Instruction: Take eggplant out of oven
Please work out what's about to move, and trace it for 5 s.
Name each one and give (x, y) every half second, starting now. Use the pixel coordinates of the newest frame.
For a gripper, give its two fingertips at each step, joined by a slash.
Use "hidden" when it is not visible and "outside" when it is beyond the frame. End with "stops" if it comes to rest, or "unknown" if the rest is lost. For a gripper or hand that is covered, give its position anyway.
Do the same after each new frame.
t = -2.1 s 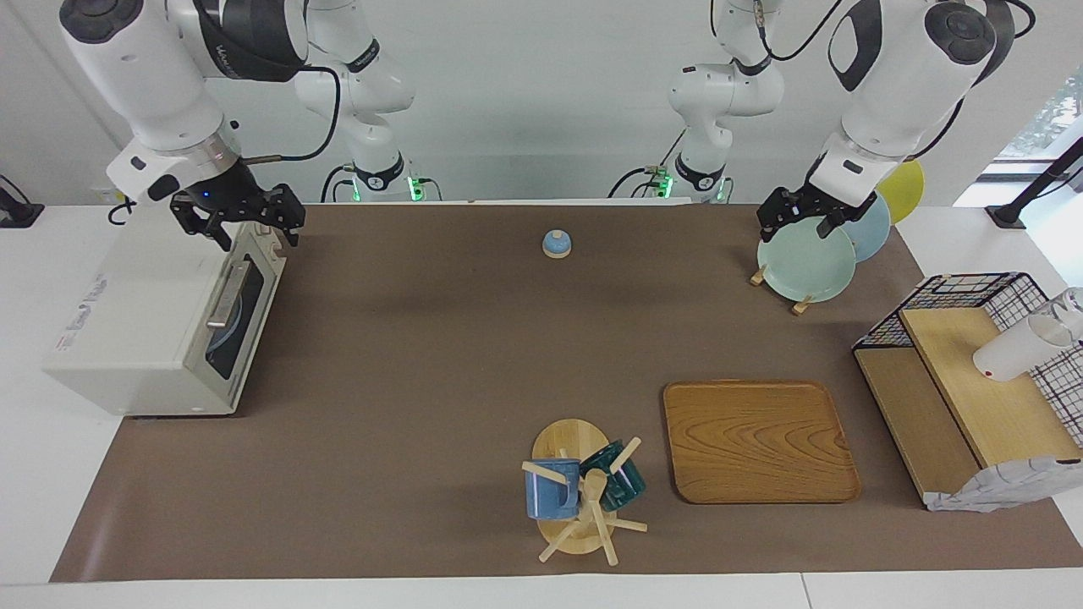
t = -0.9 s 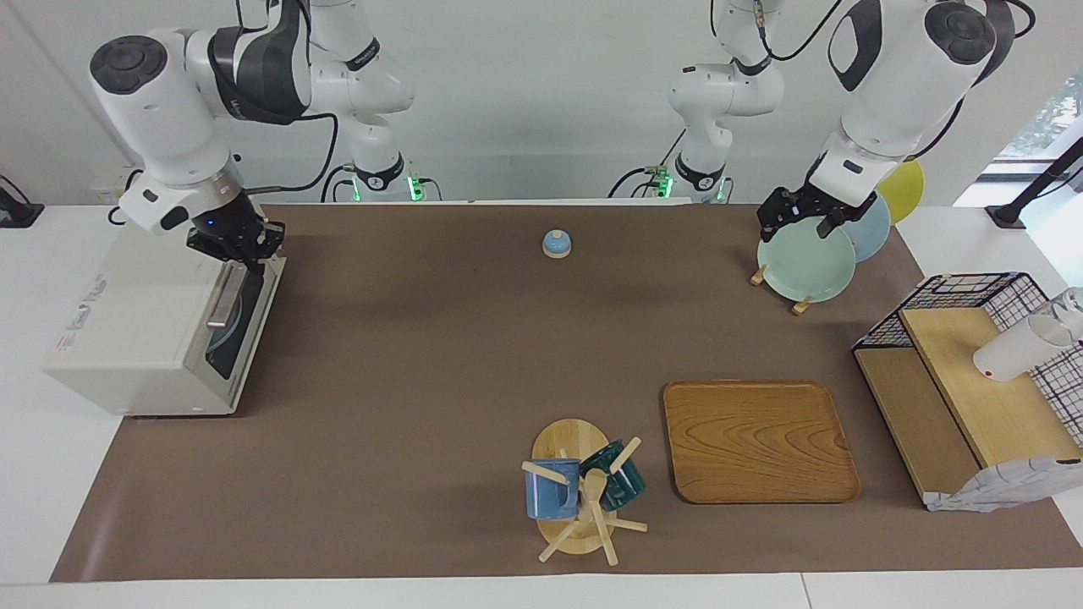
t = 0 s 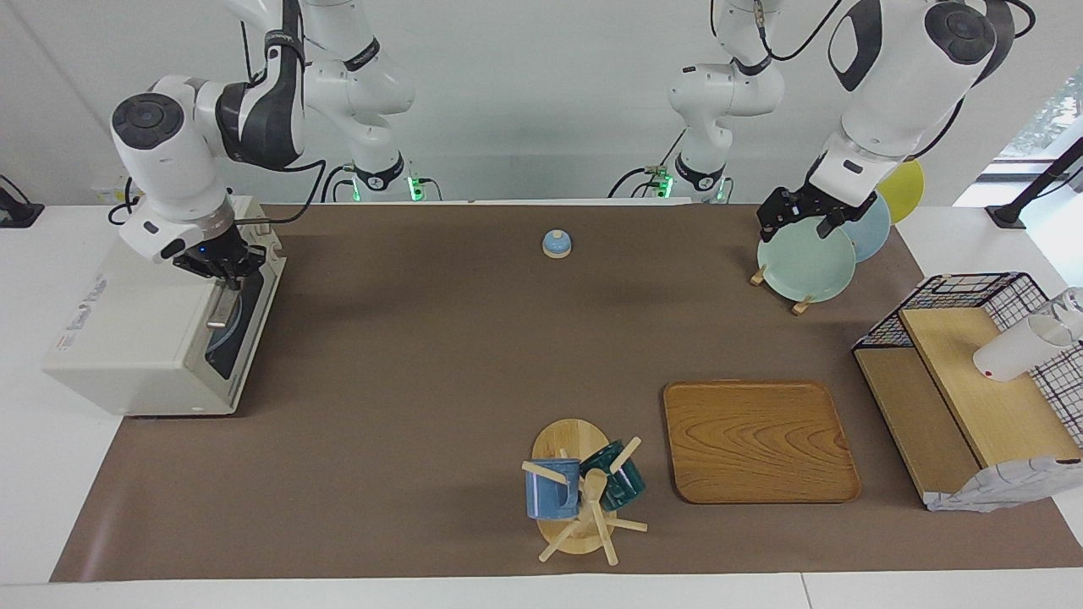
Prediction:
toaster oven door: (239, 320) (244, 320) (281, 332) (293, 339) stops
light blue plate: (218, 318) (219, 318) (223, 316) (232, 318) (235, 320) (239, 322) (244, 323) (250, 323) (342, 323) (468, 317) (552, 324)
dark purple eggplant: hidden hidden (200, 323) (212, 323) (215, 325) (219, 325) (220, 326) (231, 327) (325, 328) (453, 321) (544, 326)
robot's right gripper: (235, 285)/(235, 285) (252, 289)/(253, 289) (324, 325)/(324, 325) (342, 345)/(342, 345) (340, 347)/(341, 347) (308, 325)/(332, 322) (282, 319)/(306, 317) (295, 316)/(297, 315) (392, 301)/(393, 301) (527, 299)/(528, 299) (595, 315)/(596, 315)

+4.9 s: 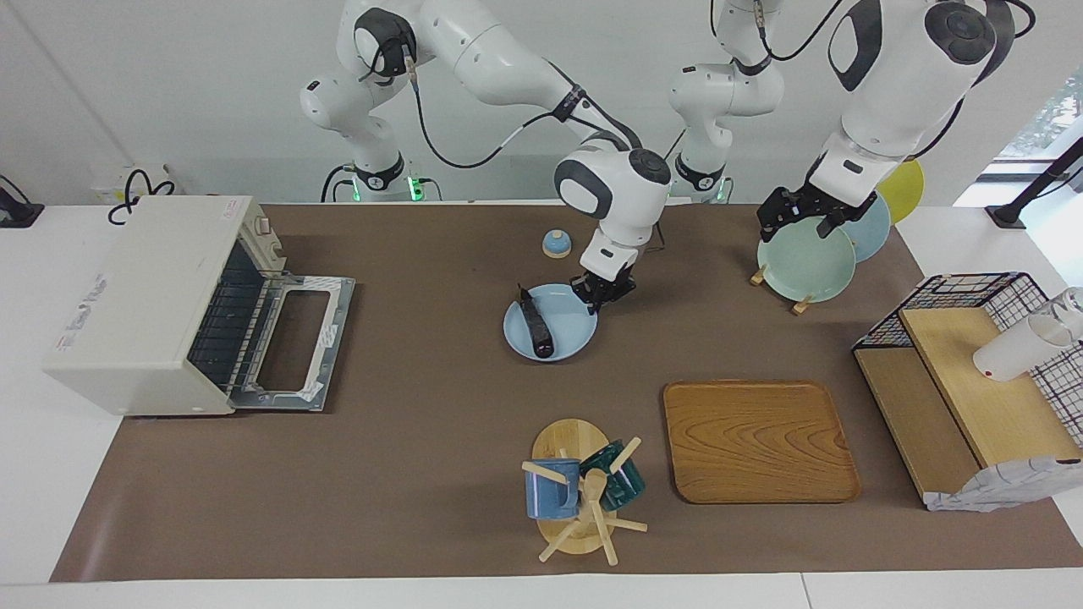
toaster oven door: (296, 342) (296, 342) (296, 342) (296, 342) (295, 341) (280, 333) (248, 321) (239, 320) stops
dark purple eggplant: (536, 325) (562, 328) (567, 326) (567, 326) (567, 326) (567, 326) (567, 326) (570, 328) (592, 336) (694, 373) (761, 429)
robot's left gripper: (769, 238)/(821, 232) (769, 238)/(821, 232) (766, 237)/(819, 232) (744, 249)/(796, 244) (644, 273)/(692, 268) (557, 312)/(601, 306) (540, 326)/(582, 319) (541, 328)/(570, 322) (574, 328)/(585, 326) (688, 365)/(700, 363) (742, 421)/(754, 419)
robot's right gripper: (591, 313)/(592, 313) (596, 316)/(615, 315) (509, 316)/(516, 315) (361, 339)/(361, 339) (344, 345)/(345, 345) (325, 336)/(326, 336) (252, 307)/(253, 307) (224, 274)/(226, 273) (224, 252)/(275, 247) (252, 257)/(314, 253) (249, 258)/(310, 255)

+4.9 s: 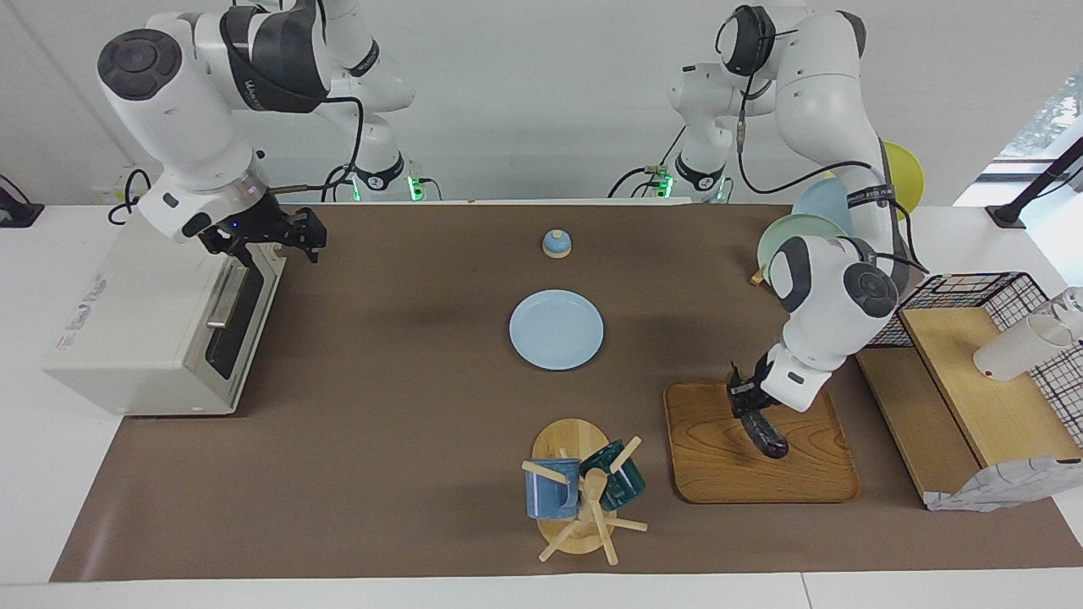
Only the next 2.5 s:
dark purple eggplant: (760, 426) (769, 448) (762, 446) stops
robot's left gripper: (739, 415)/(751, 413) (751, 436)/(764, 434) (748, 417)/(794, 413) (797, 312)/(852, 307) (784, 252)/(837, 247) (780, 235)/(834, 231)
robot's right gripper: (250, 261)/(311, 258) (254, 248)/(314, 245) (243, 248)/(302, 249) (222, 246)/(281, 249) stops

